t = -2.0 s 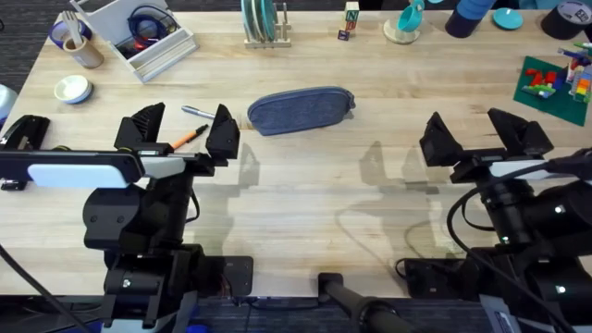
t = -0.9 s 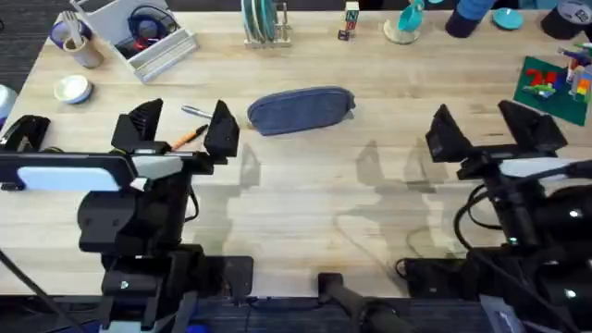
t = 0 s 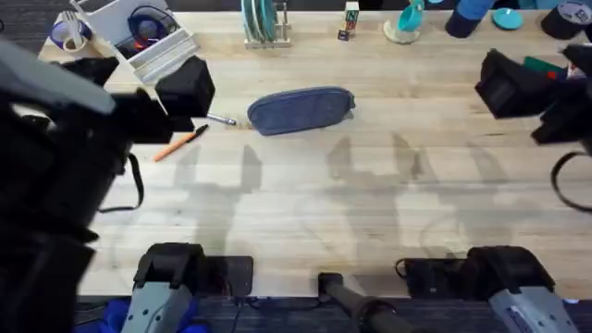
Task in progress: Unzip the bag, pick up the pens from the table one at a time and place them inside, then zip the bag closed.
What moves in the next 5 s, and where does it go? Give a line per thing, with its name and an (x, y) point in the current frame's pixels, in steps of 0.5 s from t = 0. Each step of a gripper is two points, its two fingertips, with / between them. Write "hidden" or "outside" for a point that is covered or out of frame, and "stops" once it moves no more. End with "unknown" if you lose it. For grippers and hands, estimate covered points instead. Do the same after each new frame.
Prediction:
robot's left gripper: (117, 59)/(186, 57) (114, 37)/(184, 31) (137, 49)/(200, 39) (145, 53)/(205, 44) (144, 49)/(206, 48) (162, 33)/(218, 59) (186, 24)/(221, 61) (203, 35)/(222, 67) (221, 58)/(232, 85) (242, 73)/(249, 100) (263, 85)/(265, 112)
robot's right gripper: (497, 51)/(568, 48) (476, 37)/(538, 36) (460, 41)/(518, 43) (456, 42)/(513, 44) (456, 42)/(513, 44) (456, 42)/(513, 43) (456, 42)/(513, 43) (456, 43)/(513, 44) (454, 53)/(511, 54) stops

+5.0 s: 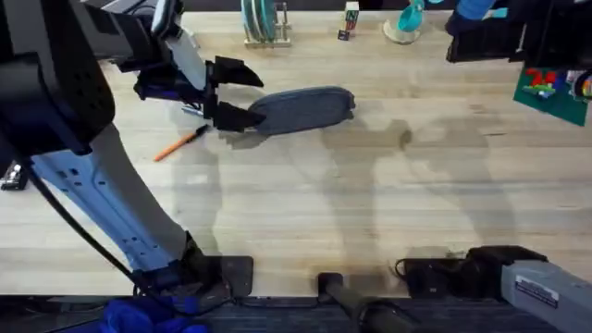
robot's left gripper: (263, 85)/(265, 112) (264, 102)/(264, 102) stops
robot's right gripper: (454, 53)/(511, 54) (454, 53)/(511, 54) (454, 53)/(511, 54) (454, 54)/(510, 55) (420, 84)/(467, 83) (382, 100)/(416, 91) (361, 97)/(387, 87) (355, 94)/(381, 83) (351, 94)/(377, 81) (338, 99)/(362, 87) (343, 99)/(356, 92)

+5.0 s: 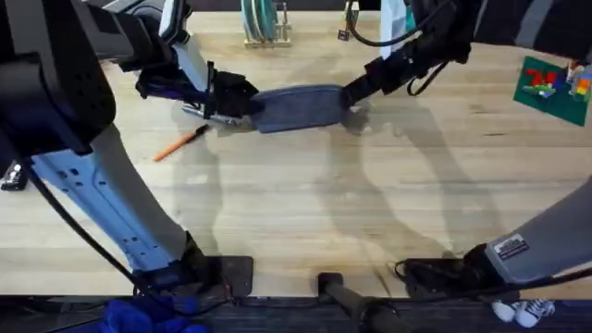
robot's right gripper: (343, 99)/(356, 92) (348, 97)/(349, 97) (349, 98)/(349, 98) (349, 99)/(349, 99) (351, 92)/(351, 92) (348, 89)/(348, 89) (331, 88)/(331, 88) (317, 89)/(317, 89) (298, 86)/(298, 86) (284, 89)/(284, 89) (266, 97)/(266, 97)

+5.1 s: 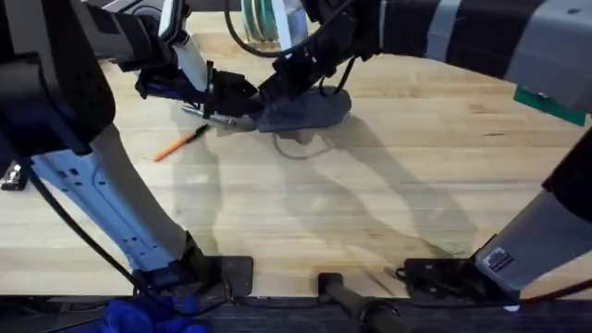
robot's left gripper: (263, 100)/(263, 100) (263, 100)/(263, 100) (263, 100)/(263, 100) (263, 99)/(263, 99) (263, 97)/(263, 102) (262, 84)/(264, 116) (253, 71)/(256, 100) (232, 42)/(242, 63) (226, 37)/(246, 49) (220, 40)/(256, 57) (231, 57)/(274, 77)
robot's right gripper: (263, 97)/(263, 97) (262, 96)/(262, 96) (260, 98)/(263, 96) (240, 110)/(267, 92) (240, 111)/(268, 92) (244, 112)/(271, 94) (257, 85)/(290, 66) (277, 52)/(313, 38) (290, 37)/(327, 21) (322, 39)/(356, 19) (336, 39)/(367, 11)

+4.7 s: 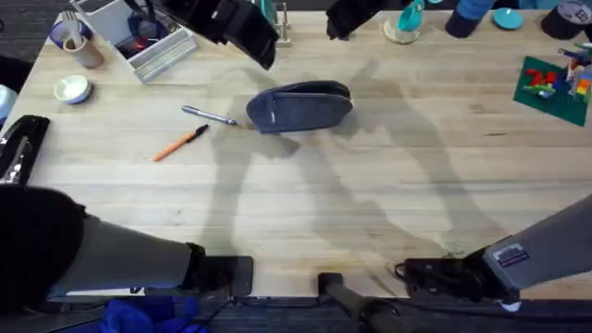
robot's left gripper: (228, 40)/(268, 59) (225, 73)/(270, 93) (212, 93)/(260, 112) (212, 94)/(259, 113) (212, 93)/(259, 113) stops
robot's right gripper: (331, 31)/(365, 6) (337, 43)/(367, 13) (362, 45)/(362, 45) (370, 57)/(370, 57) (368, 67)/(368, 67) (352, 79)/(352, 79) (339, 86)/(339, 86) (331, 88)/(331, 88) (326, 96)/(326, 94) (325, 108)/(324, 83) (324, 108)/(325, 83)

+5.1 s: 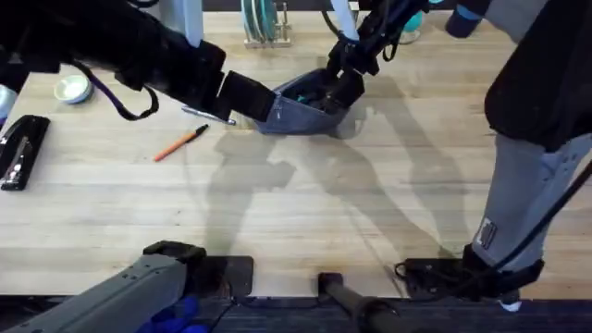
robot's left gripper: (213, 85)/(261, 105) (213, 83)/(261, 103) (210, 83)/(258, 103) (208, 83)/(257, 103) (208, 83)/(257, 103) (208, 84)/(256, 104) (208, 84)/(256, 104) (170, 80)/(228, 84) (141, 84)/(192, 56) (165, 95)/(201, 61) (177, 112)/(203, 79)
robot's right gripper: (324, 108)/(325, 83) (328, 88)/(331, 60) (343, 68)/(353, 40) (366, 38)/(384, 9) (369, 47)/(389, 22) (396, 81)/(422, 53) (411, 118)/(441, 83) stops

